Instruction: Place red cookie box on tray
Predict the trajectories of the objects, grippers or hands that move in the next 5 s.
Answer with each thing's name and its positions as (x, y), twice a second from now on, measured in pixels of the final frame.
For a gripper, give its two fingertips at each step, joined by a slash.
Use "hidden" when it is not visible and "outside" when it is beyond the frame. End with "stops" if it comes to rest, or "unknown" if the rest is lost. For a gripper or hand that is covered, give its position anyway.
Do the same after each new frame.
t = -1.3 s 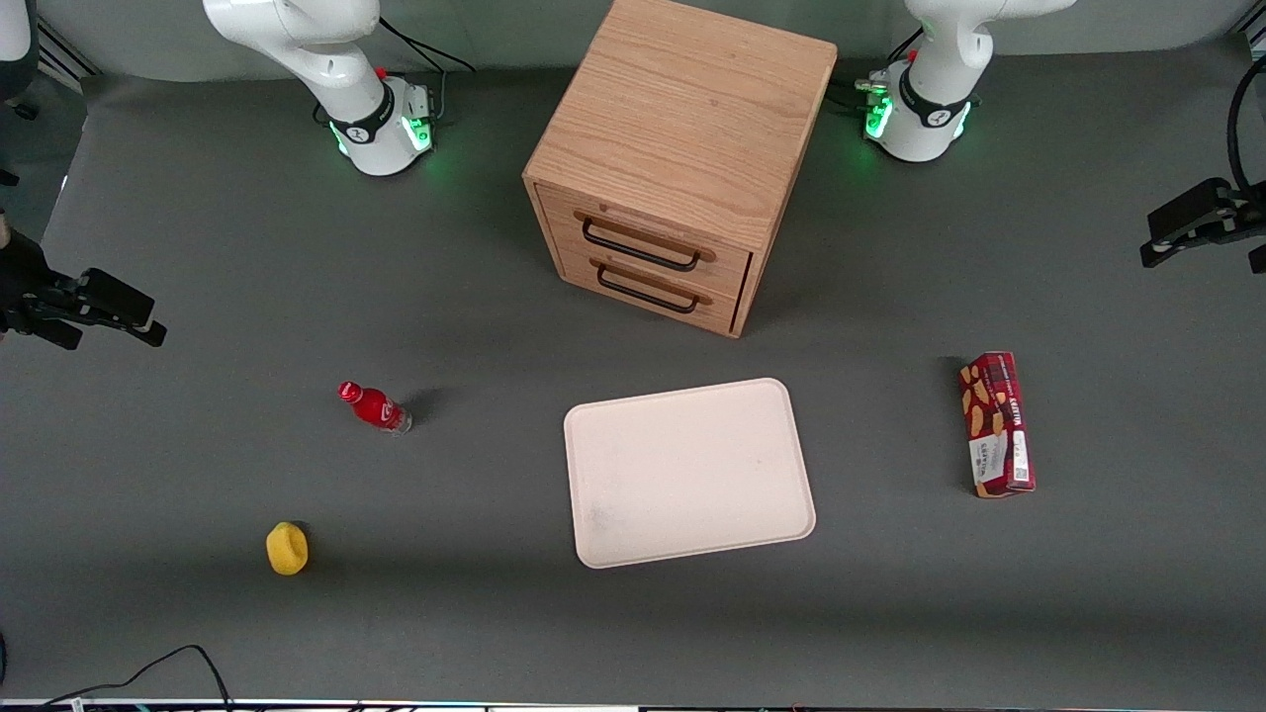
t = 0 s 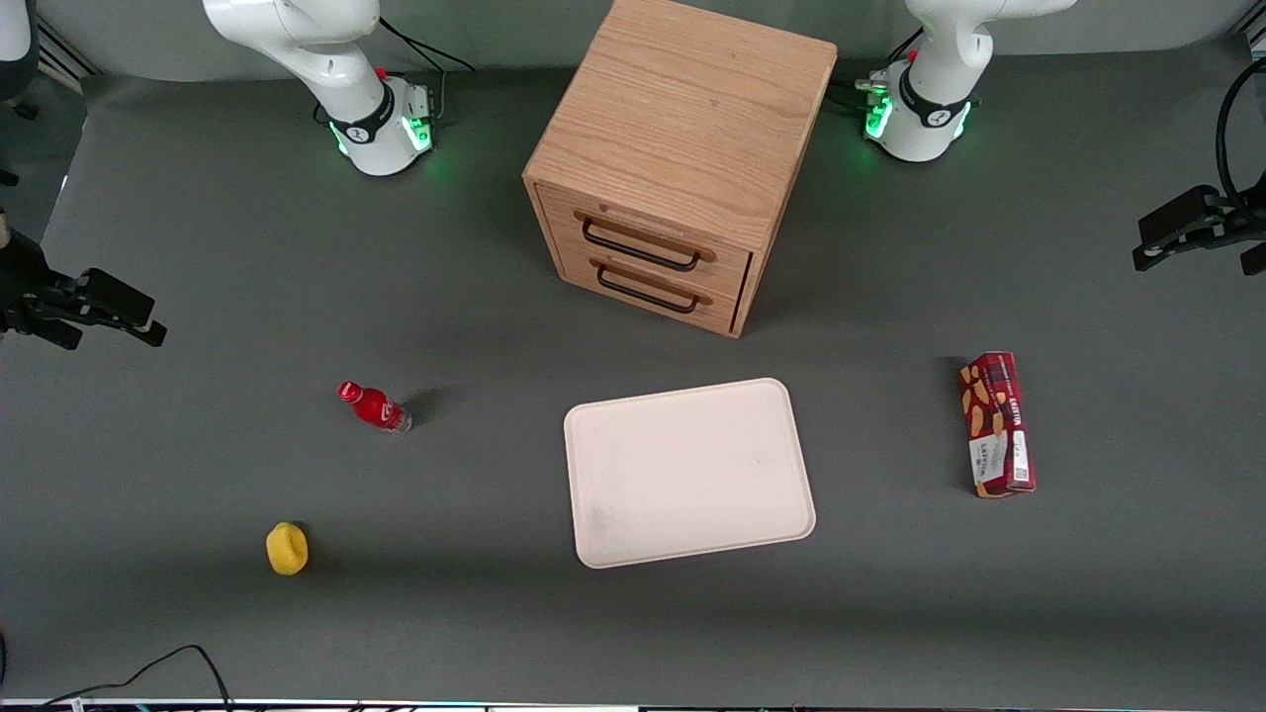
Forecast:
red cookie box: (997, 423) (997, 423) (997, 423) (997, 423) (996, 423) (884, 435) (794, 448) (777, 455) stops
gripper: (1139, 262)/(1241, 266) (1109, 304)/(1201, 309) (1017, 394)/(1087, 398) (982, 426)/(1042, 429) (996, 435)/(1007, 435) (891, 445)/(899, 444) (782, 464)/(789, 463) (772, 470)/(795, 466) (822, 493)/(882, 480) (1047, 468)/(1119, 463) (1174, 370)/(1264, 371)

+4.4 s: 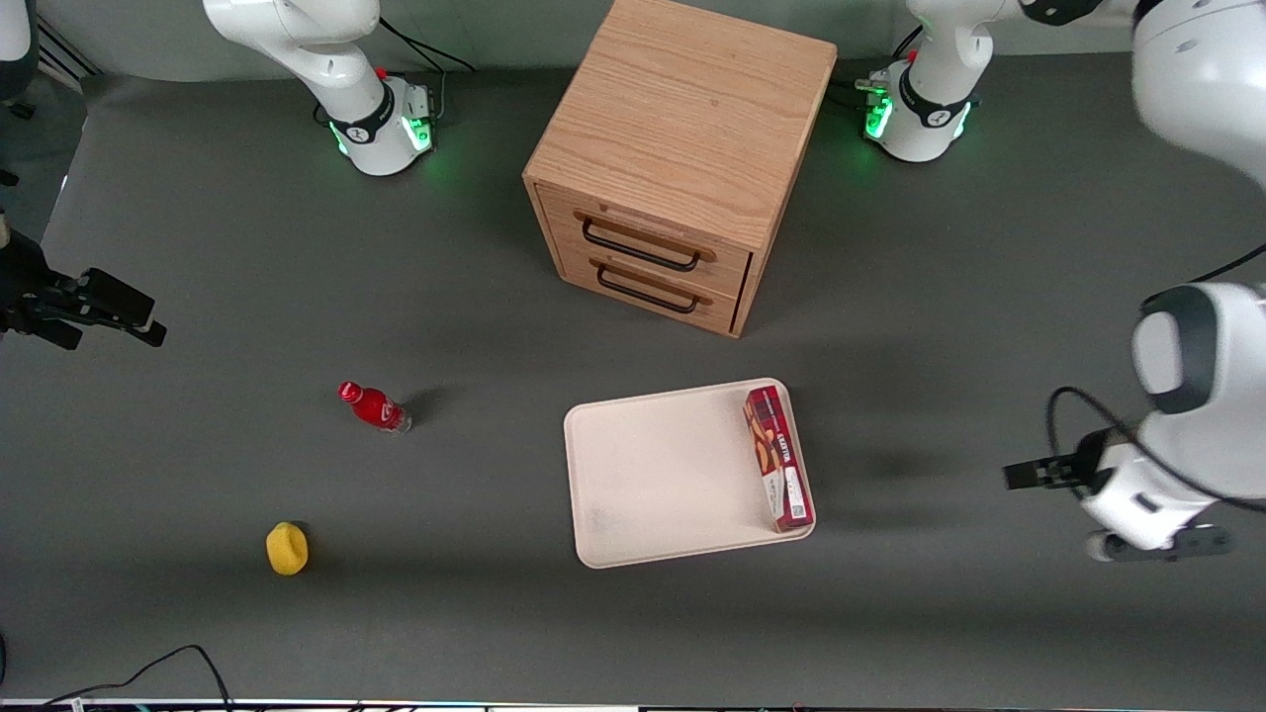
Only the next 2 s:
gripper: (1008, 481)/(1077, 475) (1165, 391)/(1252, 391) (1161, 329)/(1255, 328) (1164, 287)/(1264, 284) (1175, 257)/outside

